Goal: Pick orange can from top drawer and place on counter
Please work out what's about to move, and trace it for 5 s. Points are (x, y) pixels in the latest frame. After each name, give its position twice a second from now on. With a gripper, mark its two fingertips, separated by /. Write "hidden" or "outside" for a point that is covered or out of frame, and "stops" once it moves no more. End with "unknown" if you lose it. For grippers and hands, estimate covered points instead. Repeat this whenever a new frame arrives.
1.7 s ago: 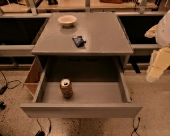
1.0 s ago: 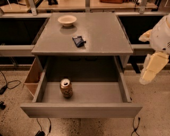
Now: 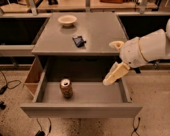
orange soda can: (66, 88) (66, 88) (66, 88) (66, 88) (66, 88) (66, 88) (66, 88) (66, 88) (66, 87) (65, 86) (65, 74)
robot gripper: (110, 45)/(104, 83) (105, 47)/(99, 83) (96, 51)/(89, 84) (86, 56)/(79, 84) (80, 61)/(72, 88) (75, 64)/(68, 90) (71, 67)/(65, 94) (66, 71)/(61, 95) (61, 78)/(58, 91) (61, 77)/(58, 88) (60, 65)/(57, 76)

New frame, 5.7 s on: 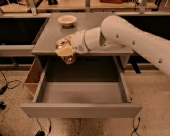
orange soda can: (66, 52) (73, 32) (79, 22) (81, 20) (84, 17) (94, 14) (101, 12) (104, 16) (105, 21) (104, 26) (104, 26)
robot gripper: (60, 41)/(56, 52) (68, 22)/(62, 30) (76, 12)/(69, 19) (78, 11)/(71, 17) (82, 8)/(74, 13) (94, 7)/(86, 10) (103, 6)/(94, 8) (107, 11)/(97, 12) (109, 15)/(99, 17) (108, 20)/(98, 22) (107, 21)/(97, 22)

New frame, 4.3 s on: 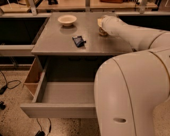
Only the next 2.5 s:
robot gripper: (108, 20)/(98, 22) (107, 21)/(98, 22) (108, 21)/(97, 22) (109, 20)/(96, 23) (113, 18)/(89, 24) (114, 12)/(93, 17)

